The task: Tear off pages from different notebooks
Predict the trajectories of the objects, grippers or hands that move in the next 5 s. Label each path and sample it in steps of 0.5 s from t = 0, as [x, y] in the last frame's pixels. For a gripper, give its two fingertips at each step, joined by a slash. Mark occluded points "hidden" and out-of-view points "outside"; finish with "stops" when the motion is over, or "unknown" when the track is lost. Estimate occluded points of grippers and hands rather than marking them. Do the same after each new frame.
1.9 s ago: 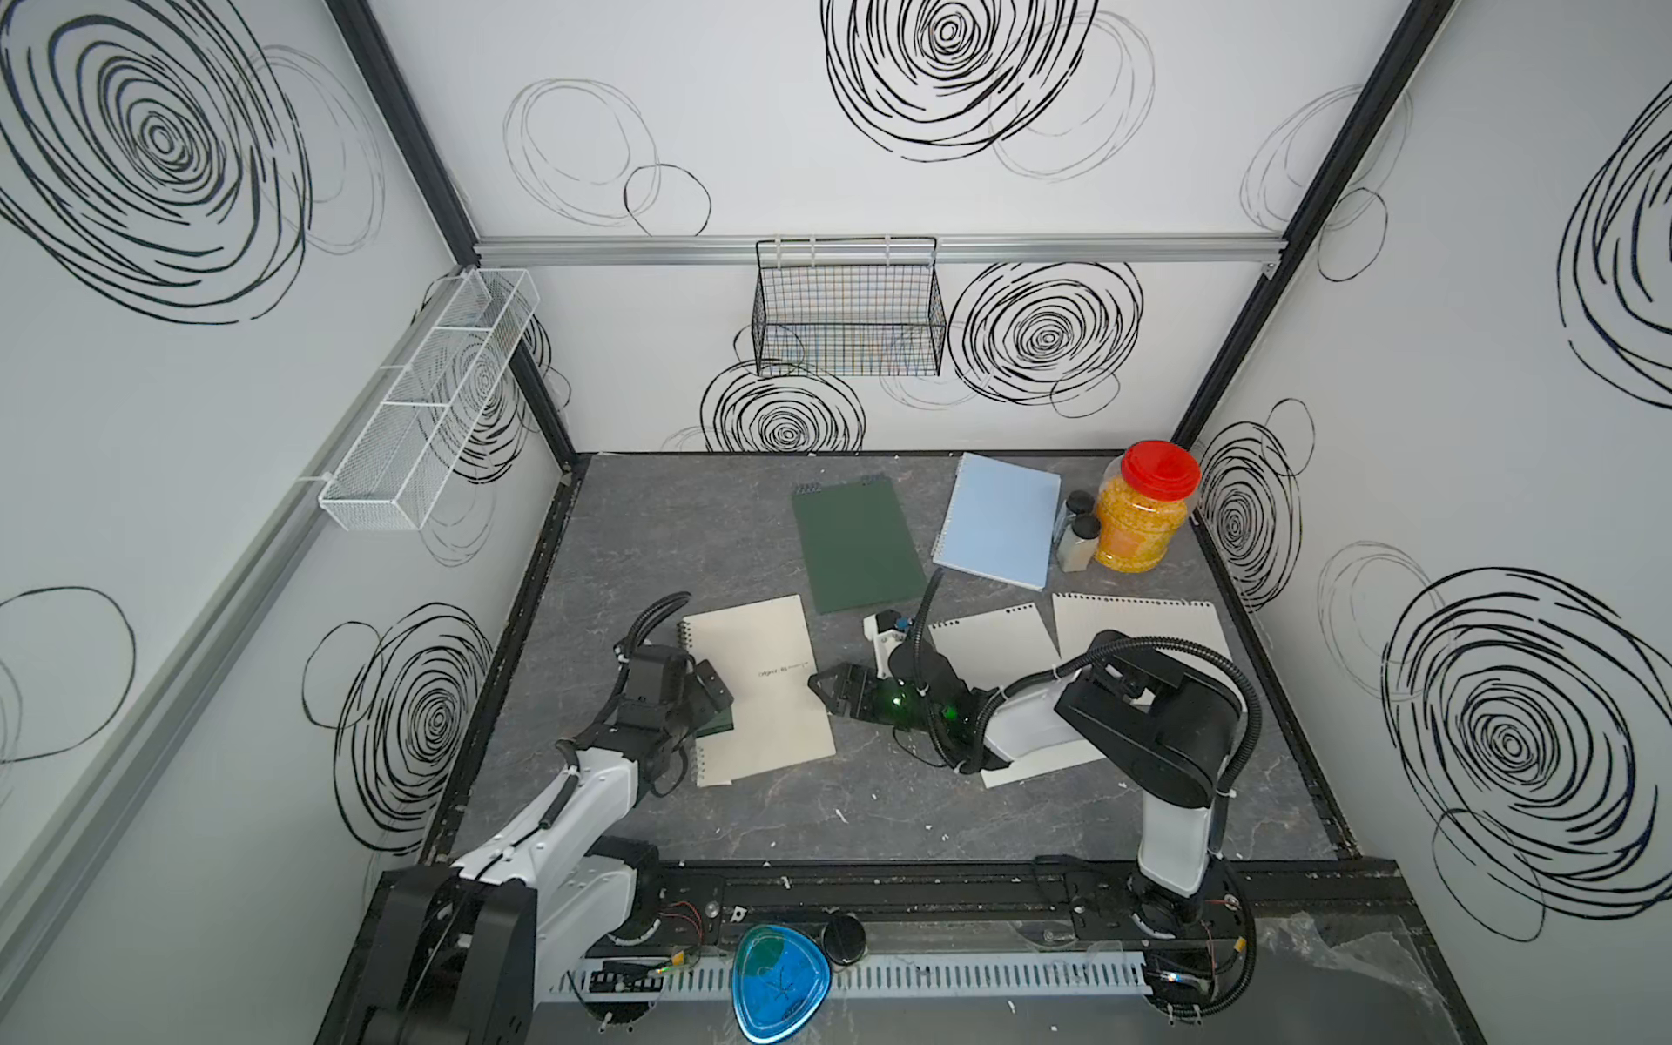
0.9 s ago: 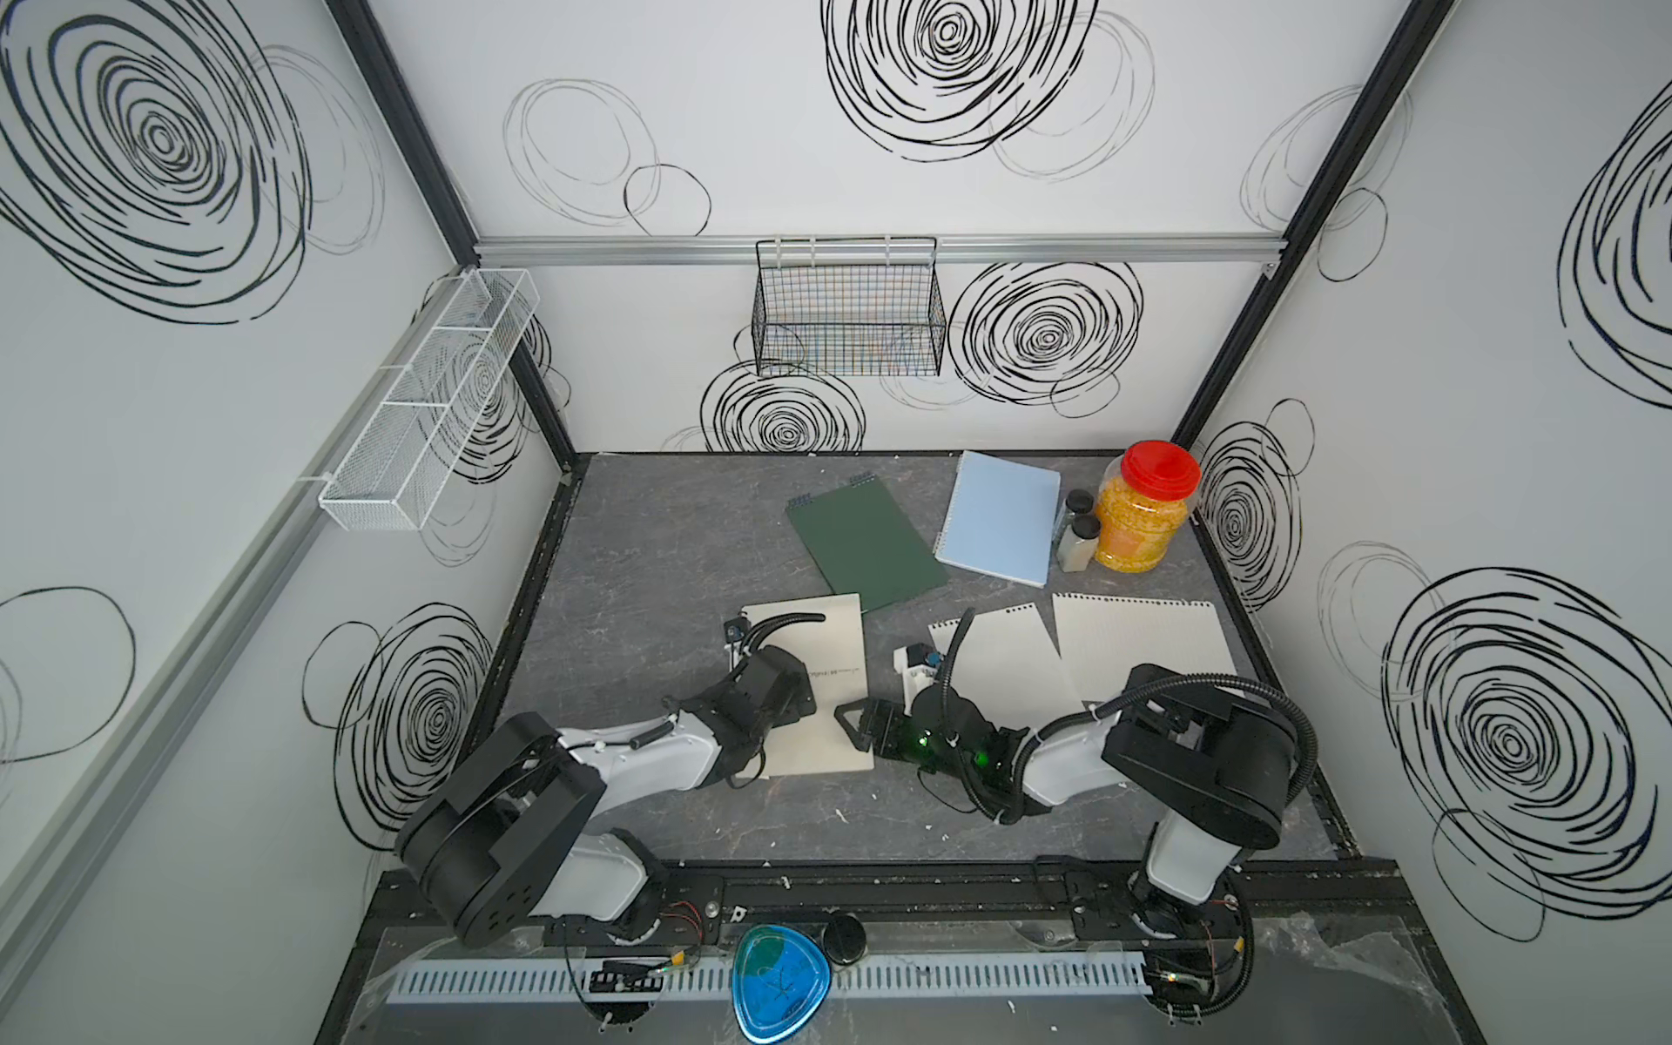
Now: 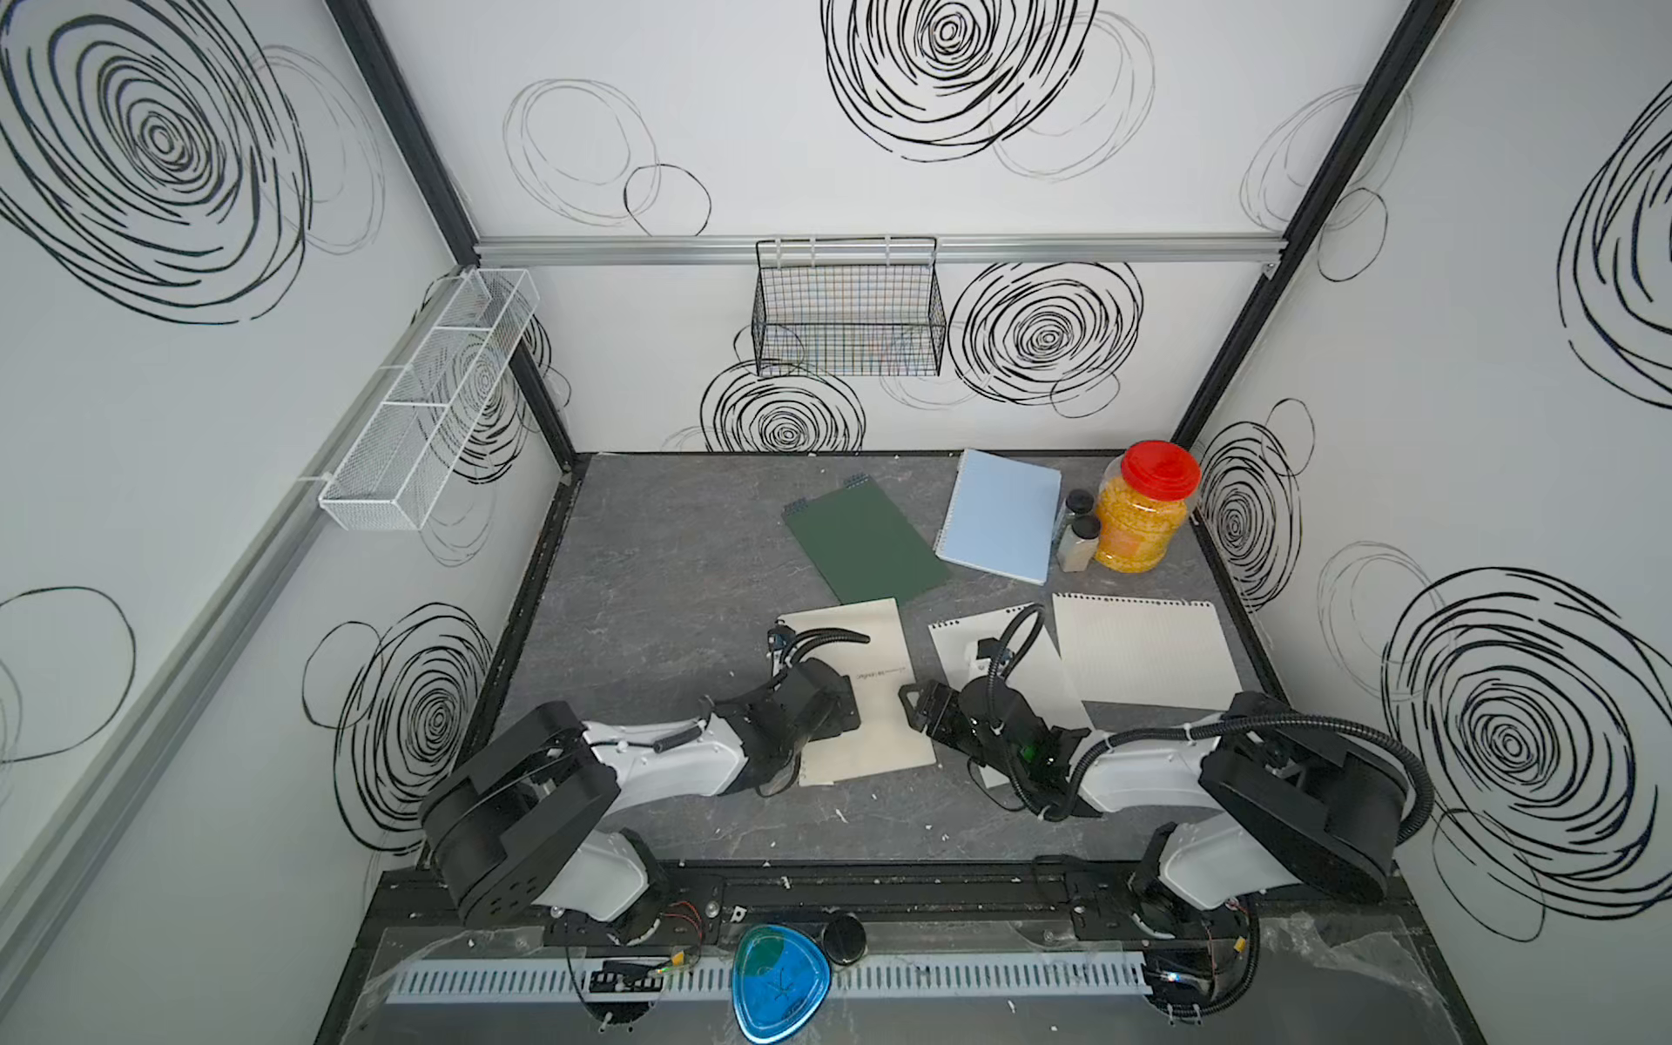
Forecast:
robot's right gripper: [903, 691]/[940, 708] [897, 695]/[932, 709] [908, 702]/[942, 717] [909, 704]/[943, 717] [910, 706]/[940, 718] [915, 709]/[942, 719] stops

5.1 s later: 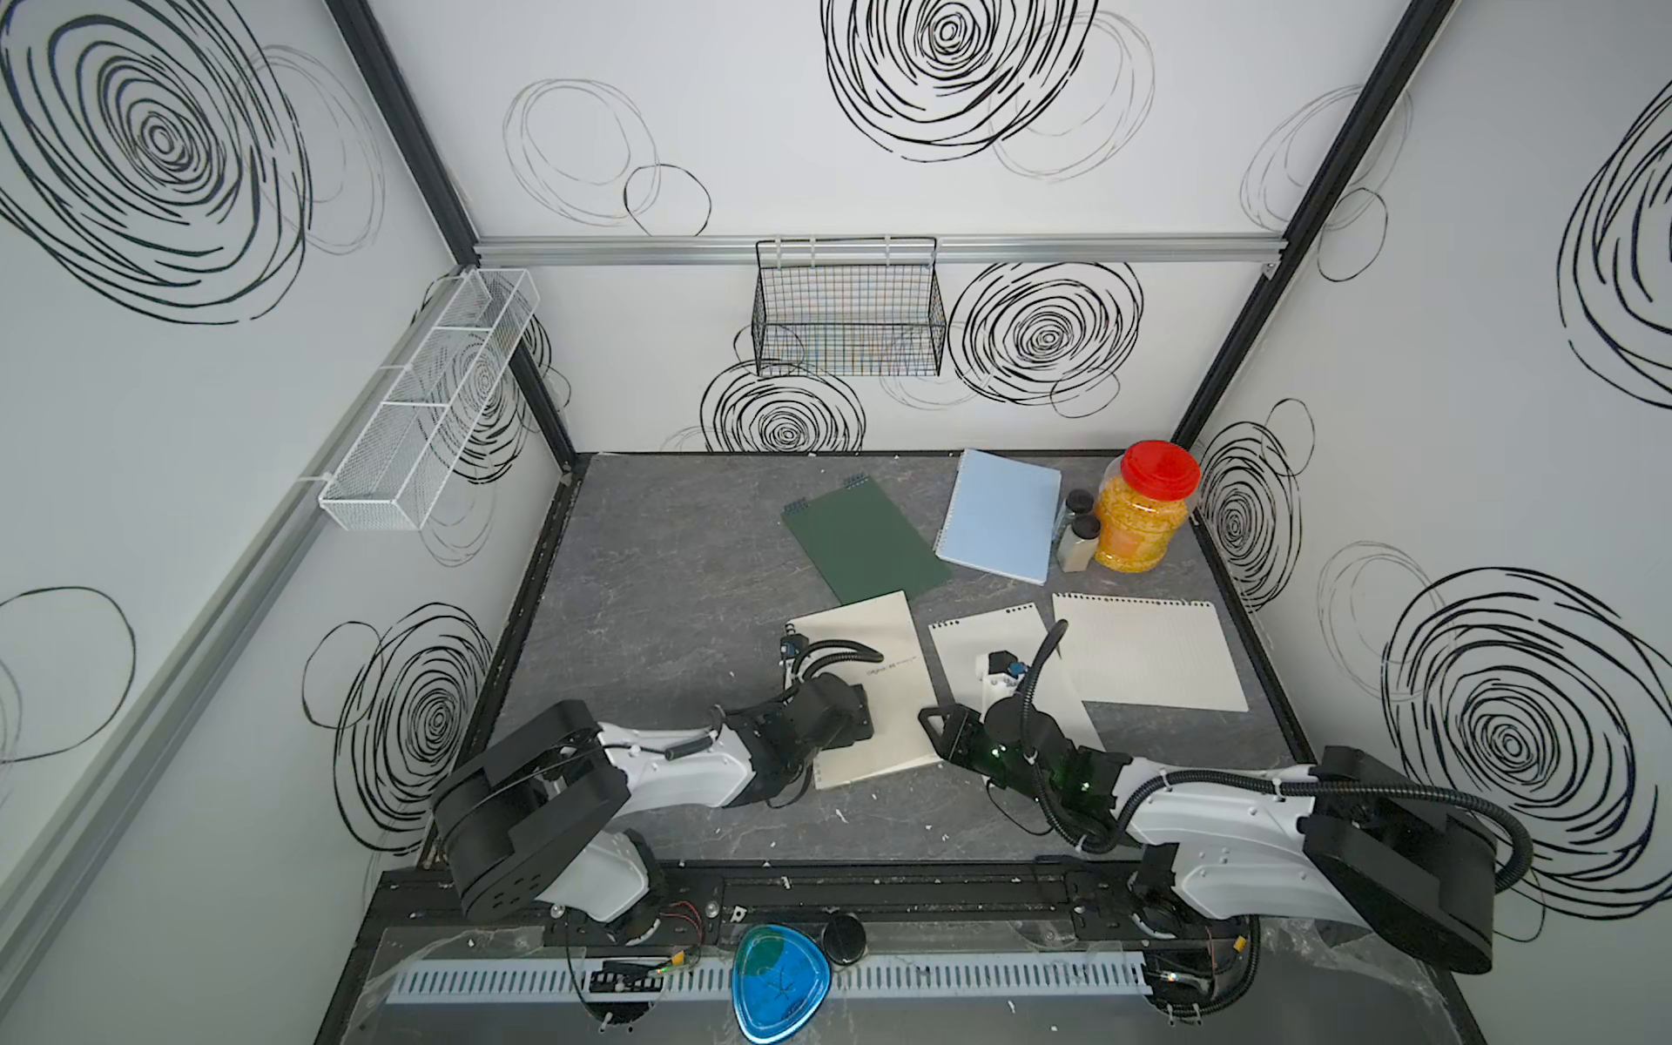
robot's left gripper: [806, 711]/[867, 701] [802, 719]/[863, 709] [759, 716]/[822, 702] [754, 663]/[816, 646] [811, 631]/[875, 620] [810, 617]/[879, 608] [819, 620]/[873, 618] [832, 618]/[851, 617] [823, 615]/[826, 615] [802, 609]/[803, 609] [791, 599]/[792, 600]
robot's right gripper: [920, 714]/[930, 719] [918, 722]/[920, 723] [919, 716]/[921, 716] [905, 709]/[906, 709] [887, 703]/[891, 703] [863, 701]/[871, 700] [853, 706]/[861, 704] [847, 709]/[858, 705] [860, 707]/[882, 698] [901, 687]/[928, 686] [933, 692]/[967, 693]

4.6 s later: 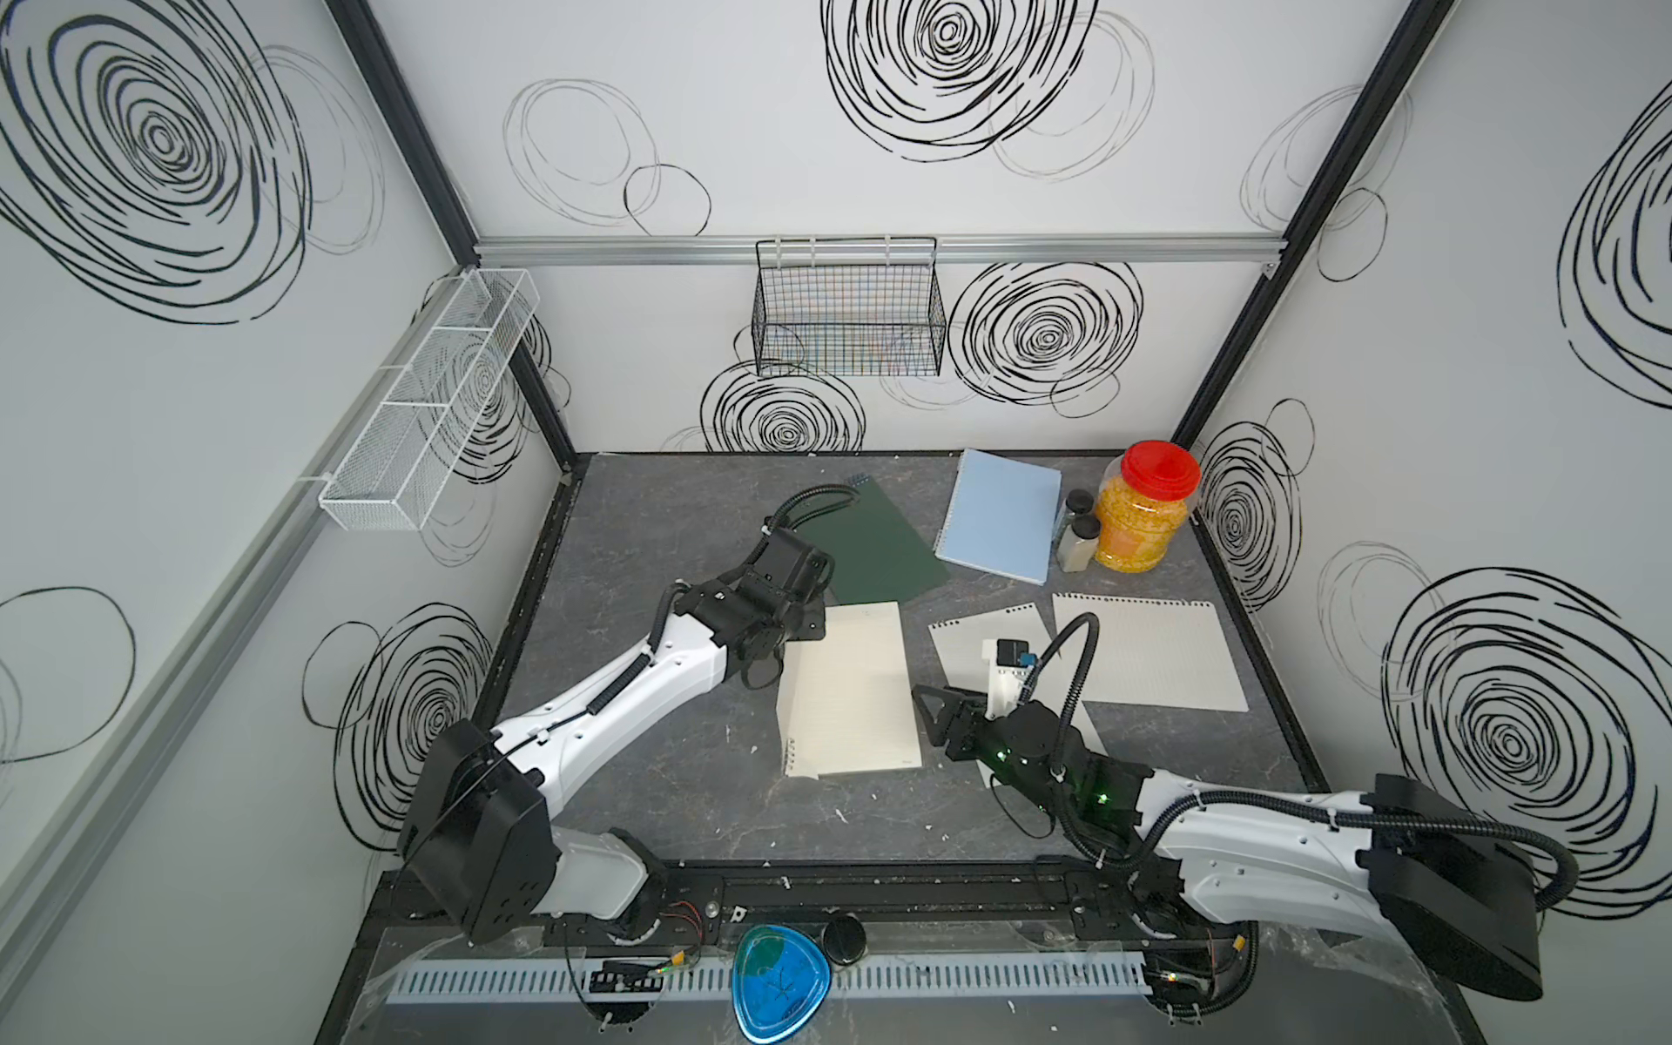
robot's right gripper: [915, 688]/[943, 689] [933, 695]/[971, 695] [922, 719]/[957, 715] [898, 738]/[930, 733] [859, 748]/[887, 742] [865, 736]/[895, 731] stops

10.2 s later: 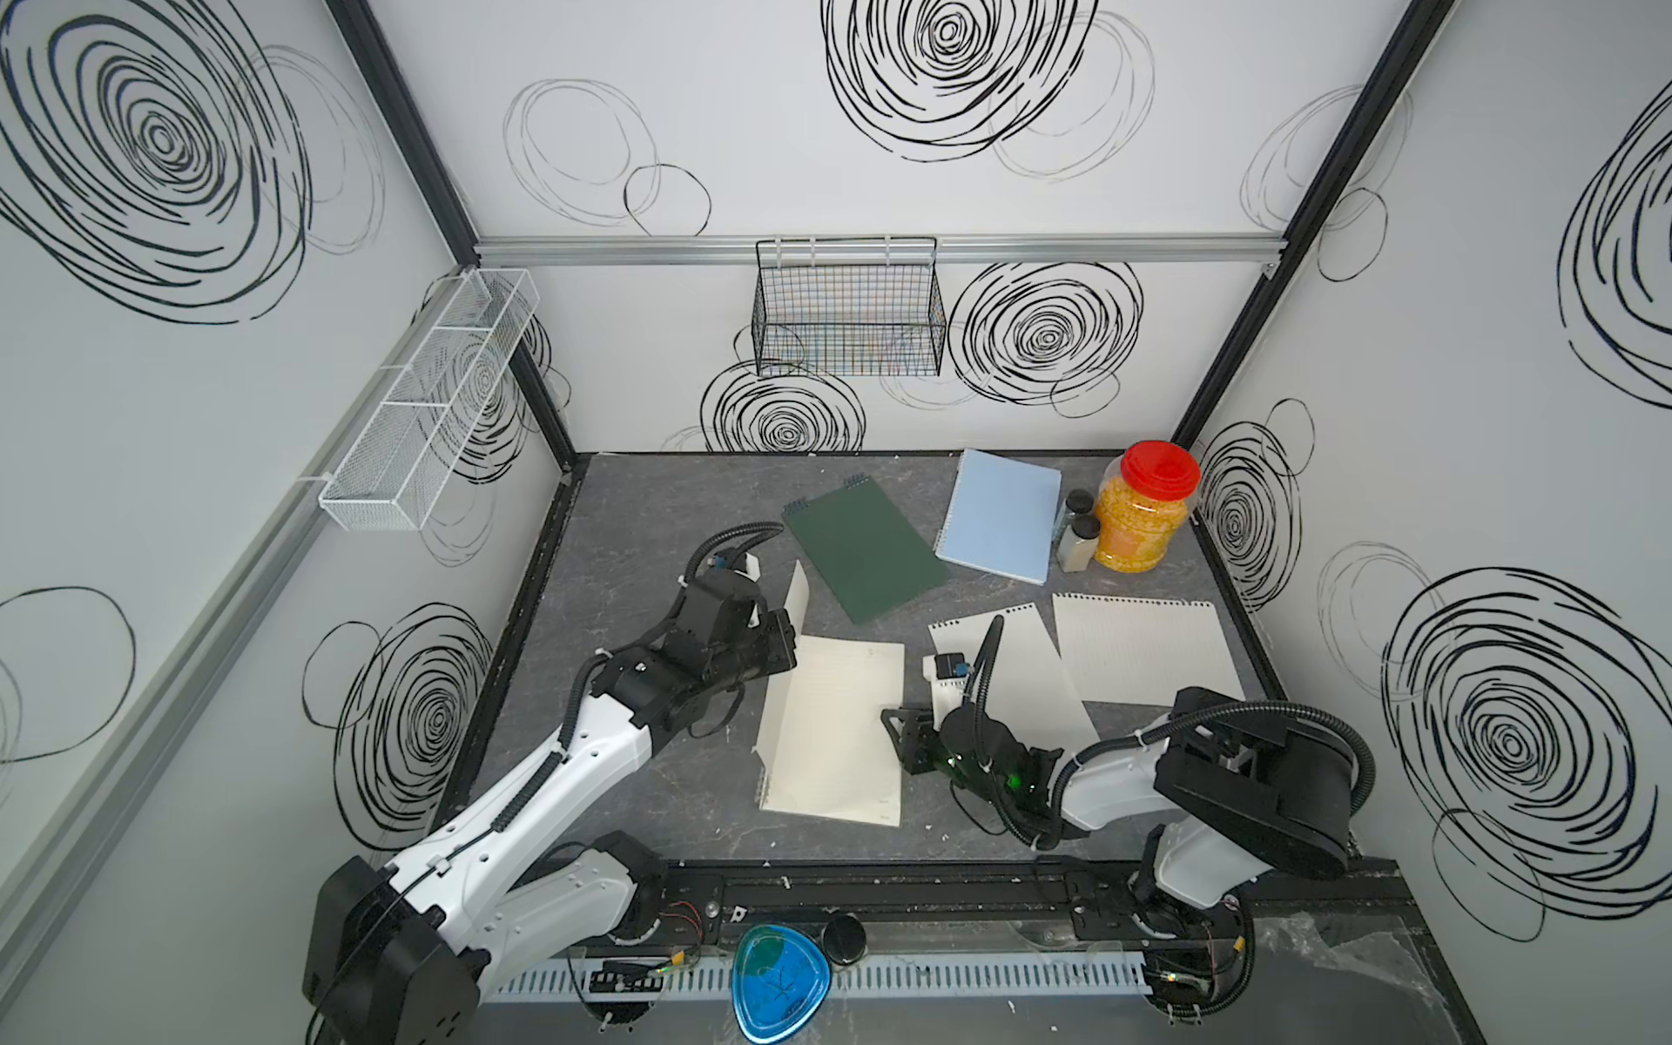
robot's right gripper: [882, 714]/[899, 712] [873, 712]/[897, 709] [874, 716]/[902, 713] [872, 718]/[899, 712] [871, 720]/[901, 711] [871, 719]/[904, 709] [883, 729]/[919, 717] [915, 719]/[945, 710] [910, 728]/[934, 719] [900, 722]/[923, 713] [900, 721]/[922, 713]

